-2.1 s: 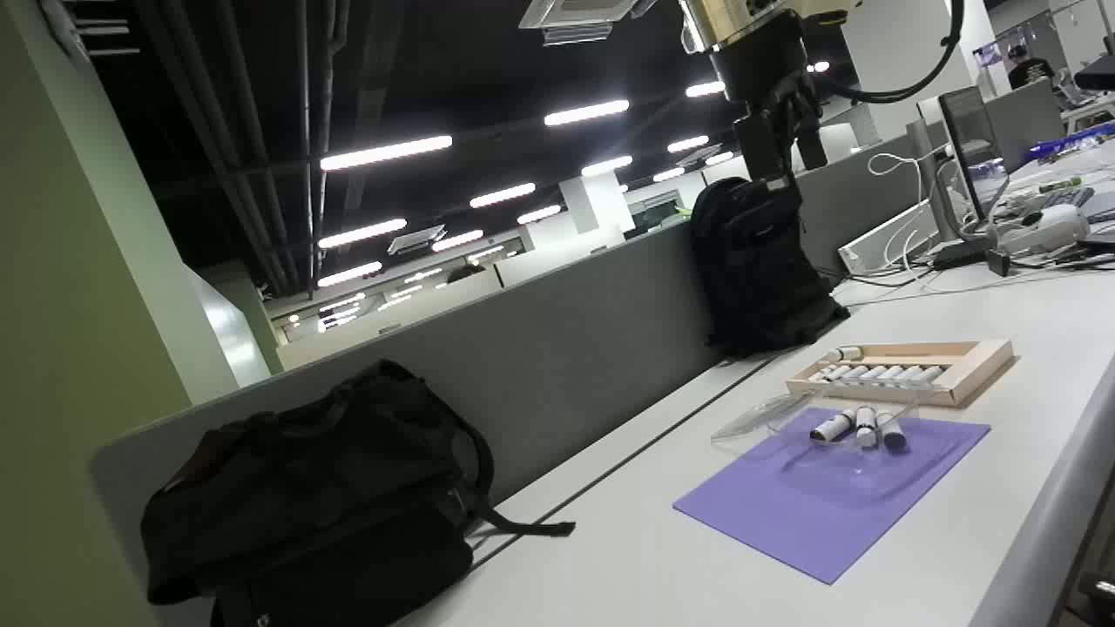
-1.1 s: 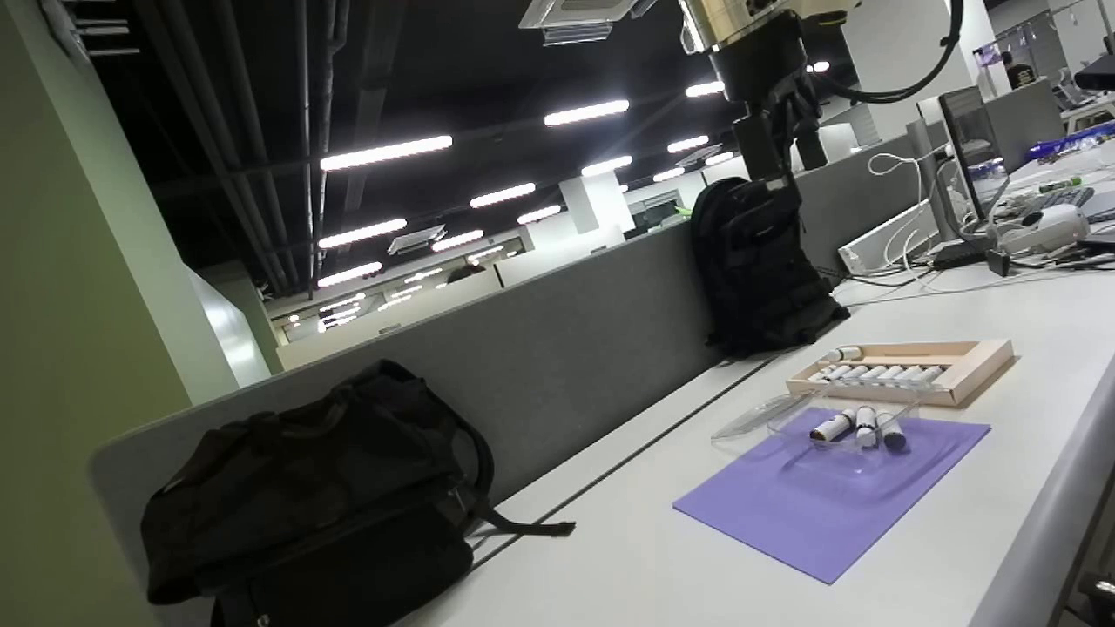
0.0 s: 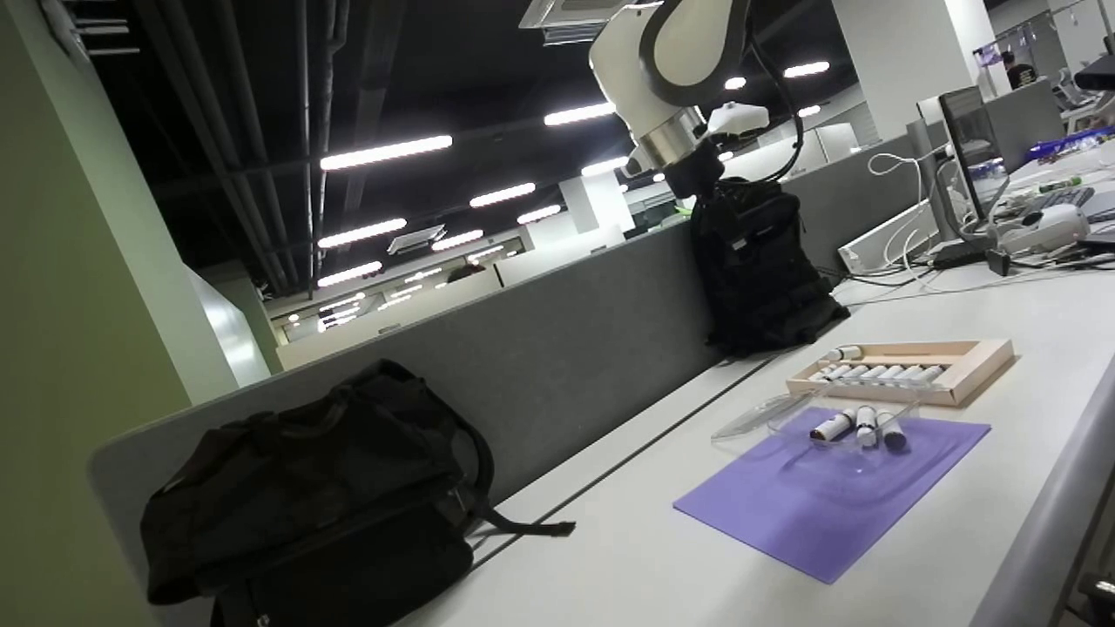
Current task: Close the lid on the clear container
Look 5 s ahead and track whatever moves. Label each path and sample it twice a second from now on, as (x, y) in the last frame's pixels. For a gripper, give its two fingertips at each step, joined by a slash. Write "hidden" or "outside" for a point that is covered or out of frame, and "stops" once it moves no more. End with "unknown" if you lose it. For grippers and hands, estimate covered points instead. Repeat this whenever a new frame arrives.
gripper: (731, 239)/(746, 258) (732, 232)/(747, 251) (730, 234)/(746, 253) (700, 266)/(719, 282) (679, 349)/(694, 357) (685, 409)/(688, 409) (687, 417)/(688, 417) (701, 435)/(701, 435) (712, 458)/(712, 458) (716, 459)/(717, 459) (734, 440)/(734, 440)

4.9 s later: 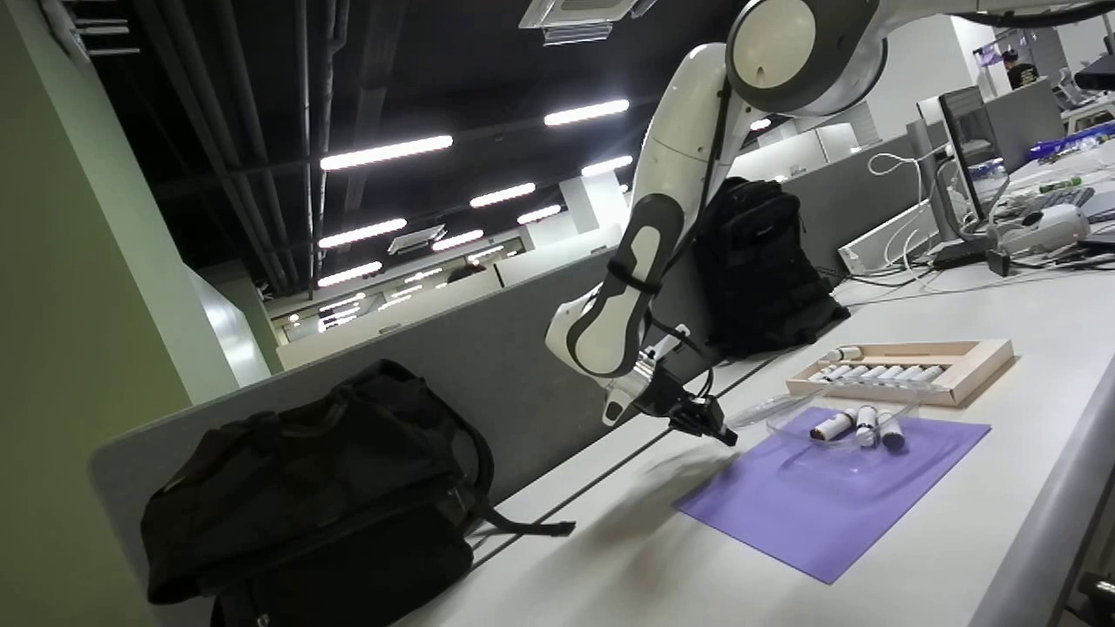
clear plastic container with hinged lid: (829, 434) (830, 430) (831, 426) (835, 415) (838, 406) (839, 405) (841, 403) (837, 408) (833, 412) stops
small bottle with white label: (890, 434) (889, 433) (887, 432) (886, 428) (885, 423) (885, 423) (886, 422) (879, 426) (873, 430) stops
gripper: (734, 443)/(734, 442) (735, 428)/(735, 428) (737, 412)/(737, 411) (743, 392)/(744, 392) (746, 379)/(747, 379) (742, 378)/(742, 377) (743, 366)/(743, 365) (756, 352)/(757, 352) (752, 368)/(752, 368) (714, 419)/(714, 418) (686, 421)/(686, 421)

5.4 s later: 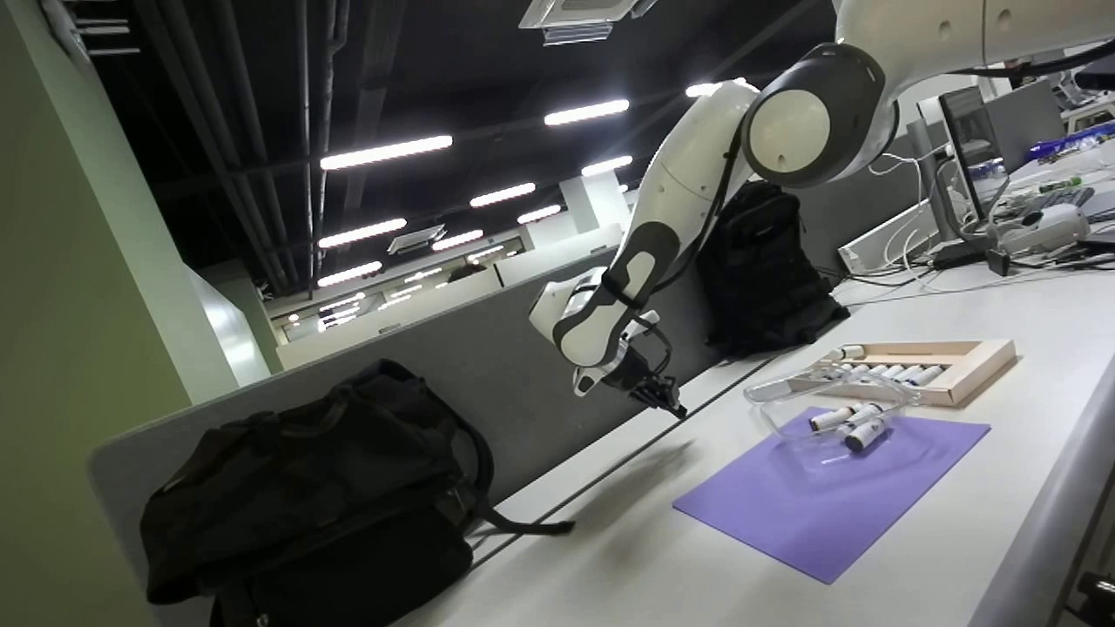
gripper: (683, 415)/(683, 415) (712, 424)/(712, 424) (748, 413)/(748, 413) (769, 383)/(769, 383) (772, 370)/(772, 370) (761, 396)/(761, 396) (730, 426)/(730, 426) (690, 429)/(690, 429) (723, 421)/(723, 421) (788, 414)/(788, 414) (822, 404)/(822, 404)

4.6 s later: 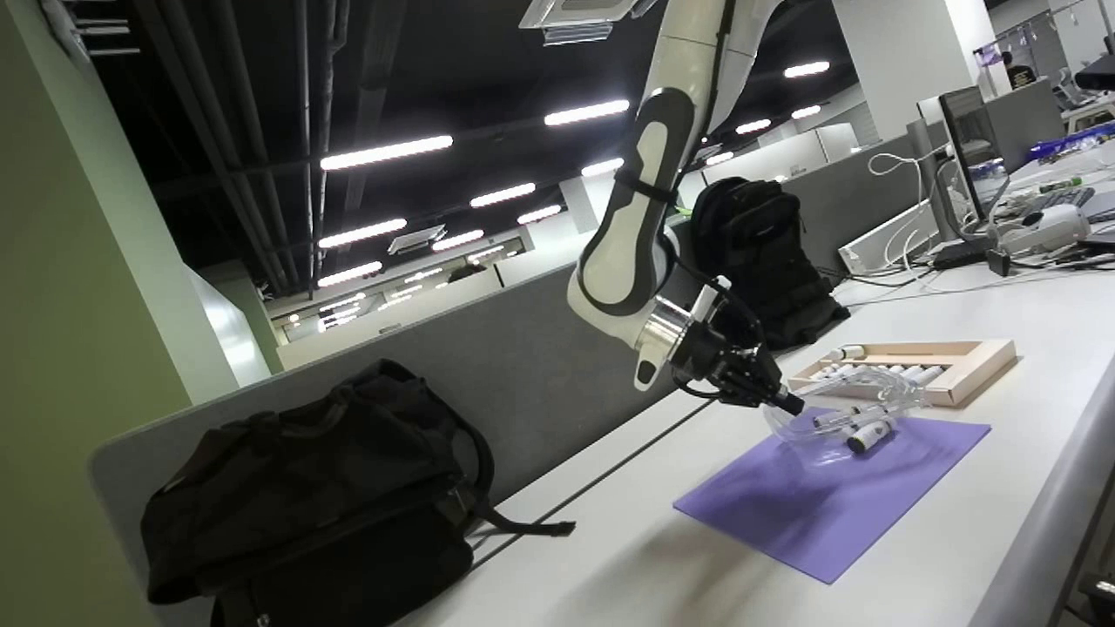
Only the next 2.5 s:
gripper: (799, 411)/(799, 410) (823, 406)/(823, 406) (811, 408)/(811, 408) (806, 405)/(806, 405) (782, 387)/(782, 387) (762, 370)/(783, 371)

